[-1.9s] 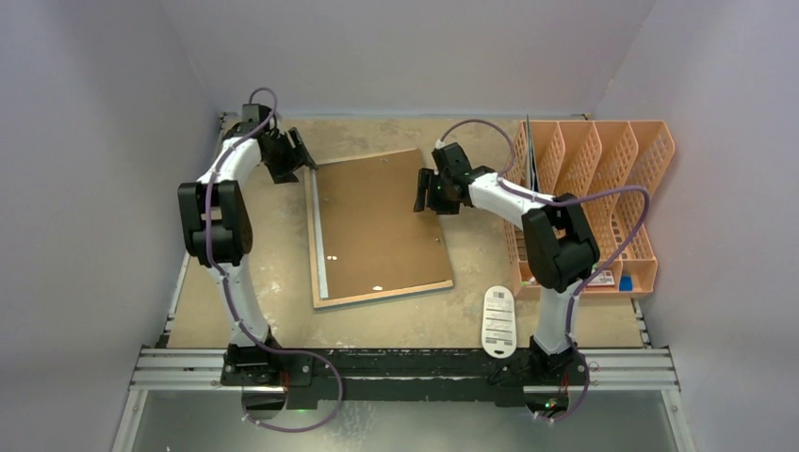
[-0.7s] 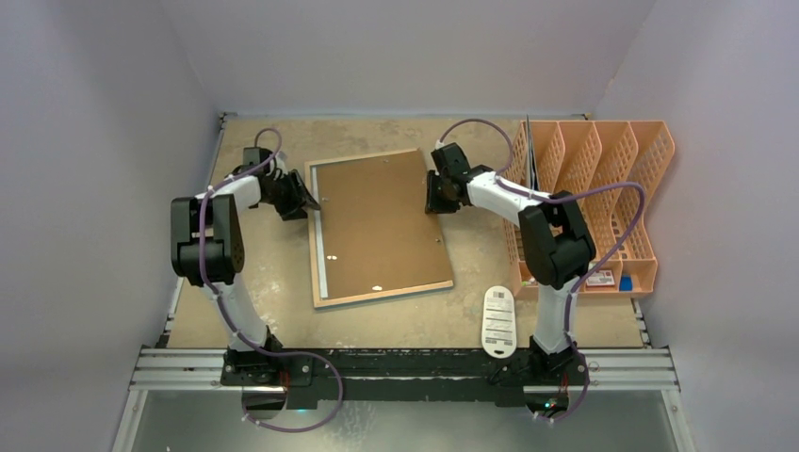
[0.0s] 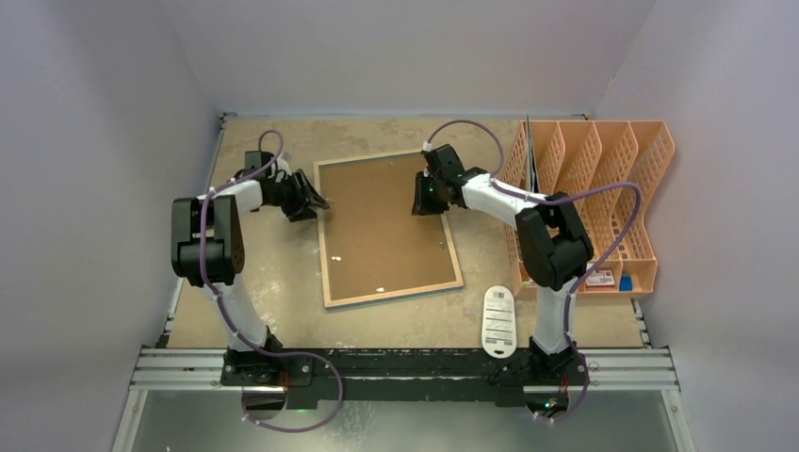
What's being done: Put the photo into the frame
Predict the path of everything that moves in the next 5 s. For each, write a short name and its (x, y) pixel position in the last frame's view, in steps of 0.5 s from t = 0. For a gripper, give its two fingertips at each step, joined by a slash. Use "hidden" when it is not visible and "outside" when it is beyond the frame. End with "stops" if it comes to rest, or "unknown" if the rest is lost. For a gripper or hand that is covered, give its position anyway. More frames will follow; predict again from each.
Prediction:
robot's left gripper: (317, 214)/(328, 205) (309, 211)/(325, 200) (315, 231)/(326, 223) (320, 247)/(326, 243) (318, 247)/(324, 244) (320, 249)/(321, 248) (319, 249)/(321, 248) (318, 243)/(323, 240) (311, 229)/(323, 221) stops
robot's right gripper: (415, 212)/(421, 212) (421, 199)/(441, 201) (387, 213)/(400, 212) (342, 253)/(347, 252) (334, 254)/(338, 254) (328, 264)/(330, 264) (322, 263)/(327, 261) (332, 251)/(340, 247) (338, 204)/(348, 203) (324, 194)/(332, 195) (318, 199)/(325, 199)

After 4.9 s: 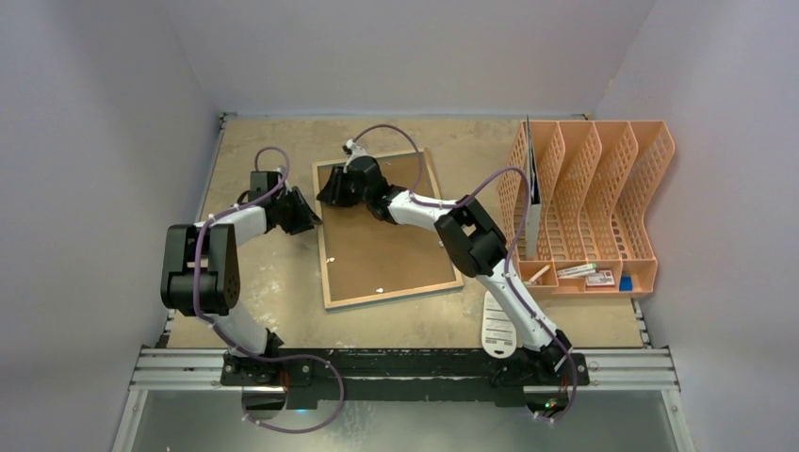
wooden picture frame: (383, 227) (383, 227) (383, 227) (383, 227) (383, 227) (382, 226) (382, 225) (382, 224) (397, 228) (402, 231) (403, 232)
brown backing board: (383, 227) (383, 227) (383, 227) (383, 227) (383, 227) (382, 226) (382, 225) (382, 224) (397, 228) (402, 231) (403, 232)
robot's left gripper: (313, 225)/(320, 221) (314, 224)/(320, 220) (314, 224)/(320, 220) (315, 223)/(321, 220) (315, 223)/(321, 219) (316, 221)/(319, 219) (315, 221)/(319, 219) (318, 219)/(321, 217) (330, 229)/(333, 227) (336, 240)/(340, 238) (337, 241)/(340, 238)
robot's right gripper: (318, 199)/(325, 199) (319, 199)/(329, 199) (320, 199)/(328, 199) (318, 202)/(325, 203) (317, 201)/(324, 202) (321, 202)/(324, 202) (325, 202)/(325, 202) (325, 199)/(325, 199) (341, 197)/(345, 197) (338, 207)/(341, 207) (338, 216)/(338, 216)

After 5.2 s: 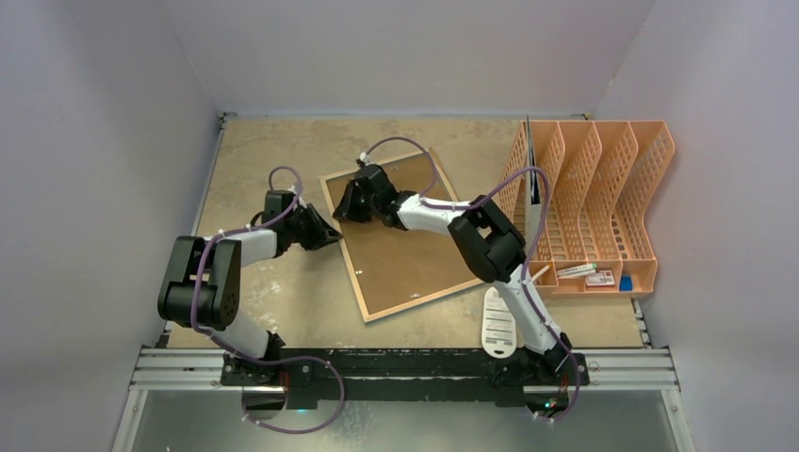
robot's right gripper: (335, 216)/(339, 217) (329, 214)/(338, 216) (326, 195)/(337, 197) (333, 211)/(344, 213) (332, 211)/(341, 213) (336, 213)/(342, 214) (333, 214)/(340, 215) (331, 213)/(339, 216) (361, 195)/(371, 197) (405, 258)/(417, 256) (406, 272)/(413, 270)

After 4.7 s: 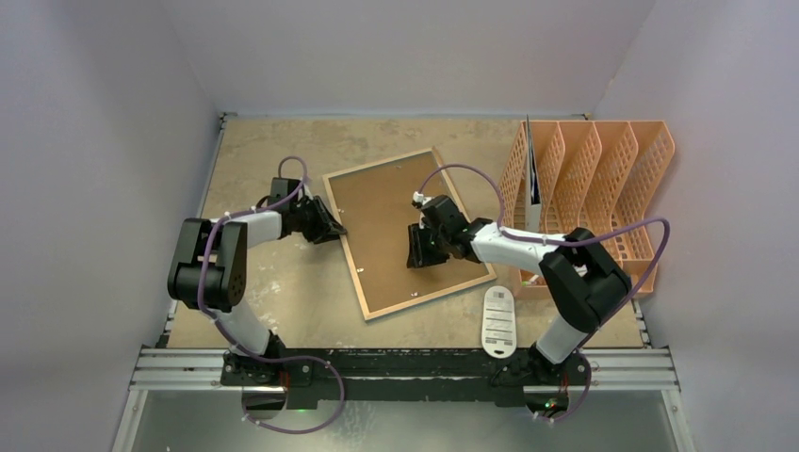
robot's left gripper: (339, 236)/(344, 232) (341, 235)/(345, 231) (342, 234)/(347, 231) (343, 234)/(347, 230) (343, 234)/(347, 230) (339, 242)/(353, 231) (349, 268)/(359, 260) (352, 270)/(360, 262) (350, 269)/(361, 258) (346, 264)/(353, 257) (347, 262)/(352, 258)
robot's right gripper: (408, 265)/(417, 263) (408, 278)/(415, 276) (415, 293)/(419, 291) (412, 299)/(416, 297) (410, 295)/(419, 292) (409, 297)/(415, 295) (406, 302)/(411, 300) (404, 309)/(409, 307) (403, 300)/(410, 299) (431, 261)/(447, 261) (444, 260)/(459, 260)

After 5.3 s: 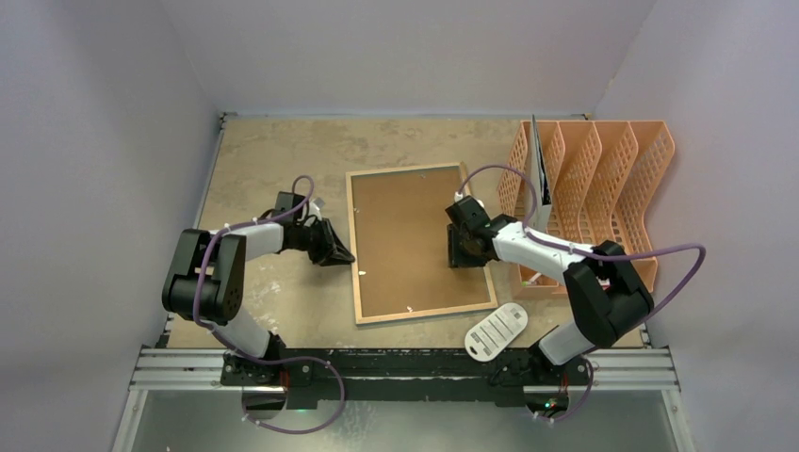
wooden picture frame: (416, 242) (416, 242) (416, 242) (416, 242) (411, 240) (402, 236) (392, 232) stops
brown backing board: (416, 242) (416, 242) (416, 242) (416, 242) (411, 240) (402, 236) (392, 232) stops
robot's left gripper: (348, 260)/(351, 258) (335, 253)/(338, 252) (336, 251)/(346, 244) (342, 247)/(357, 239) (349, 243)/(356, 241) (341, 238)/(348, 236) (321, 230)/(329, 228) stops
robot's right gripper: (453, 264)/(465, 264) (460, 264)/(473, 264) (464, 261)/(477, 260) (463, 261)/(477, 260) (462, 261)/(475, 260) (455, 256)/(468, 255) (430, 249)/(442, 245) (431, 254)/(439, 252) (436, 253)/(442, 251) (440, 252)/(445, 251) (444, 245)/(450, 243)

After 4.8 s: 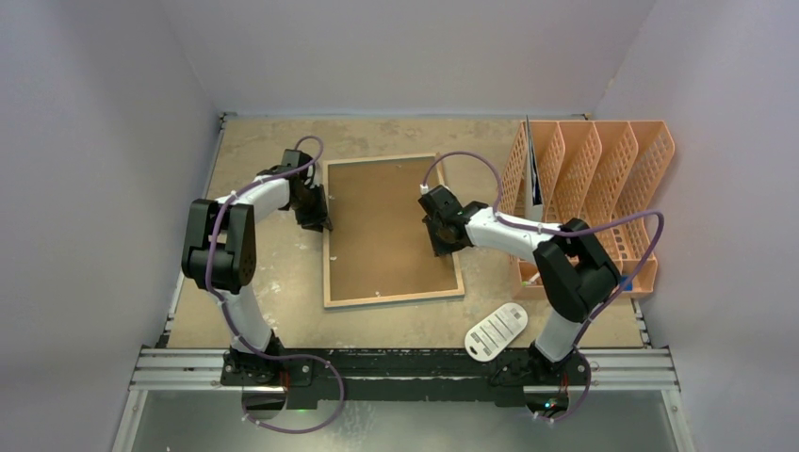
wooden picture frame: (388, 230) (388, 228) (388, 228) (376, 228) (368, 227) stops
brown backing board: (388, 230) (388, 228) (388, 228) (376, 228) (368, 227) stops
robot's left gripper: (322, 230)/(328, 228) (322, 229)/(329, 227) (312, 218)/(328, 215) (360, 217)/(372, 215) (387, 237)/(391, 236) (406, 257)/(409, 257) stops
robot's right gripper: (441, 250)/(446, 249) (436, 220)/(453, 217) (438, 248)/(463, 246) (423, 261)/(440, 259) (422, 251)/(432, 250) (424, 255)/(435, 255) (426, 251)/(437, 251) (426, 248)/(433, 248) (425, 249)/(433, 249) (427, 256)/(435, 255) (430, 254)/(434, 254)

